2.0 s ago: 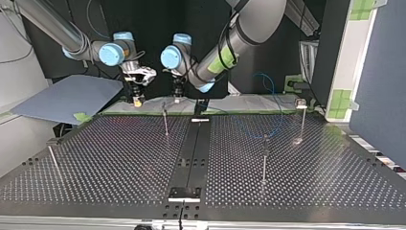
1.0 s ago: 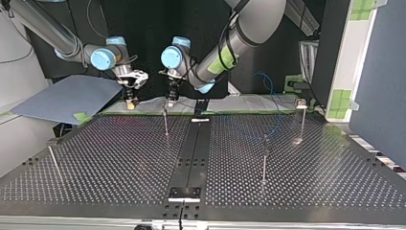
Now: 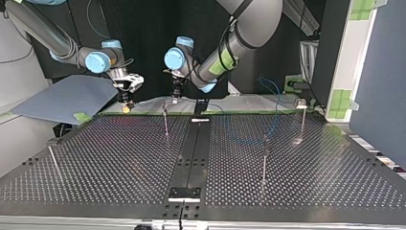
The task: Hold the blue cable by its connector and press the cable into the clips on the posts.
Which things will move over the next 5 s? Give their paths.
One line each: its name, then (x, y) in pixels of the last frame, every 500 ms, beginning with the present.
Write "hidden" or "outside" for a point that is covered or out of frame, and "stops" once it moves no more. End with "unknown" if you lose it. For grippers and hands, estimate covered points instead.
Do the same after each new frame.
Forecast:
blue cable: (225, 118) (226, 118) (228, 119) (228, 123) (224, 125) stops
robot's left gripper: (175, 103) (174, 105) (175, 108) (174, 116) (175, 116) (172, 121) (175, 126) (178, 127) (181, 124) (181, 119) (176, 122)
robot's right gripper: (129, 107) (129, 108) (129, 110) (129, 111) (131, 111) (130, 115) (127, 122) stops

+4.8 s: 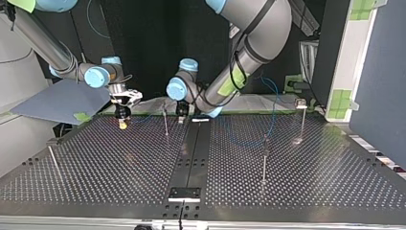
robot's left gripper: (181, 119) (167, 116) (174, 110) (169, 106) (166, 101) (165, 102) (166, 102) (166, 101) (159, 93) (157, 93) (165, 95)

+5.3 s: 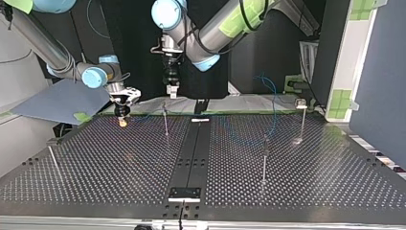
blue cable: (225, 122) (225, 122) (225, 122) (225, 122) (220, 123) (212, 125) stops
robot's left gripper: (172, 95) (179, 92) (187, 87) (197, 74) (204, 61) (215, 50) stops
robot's right gripper: (126, 120) (126, 121) (127, 120) (125, 119) (111, 125) (100, 132) stops

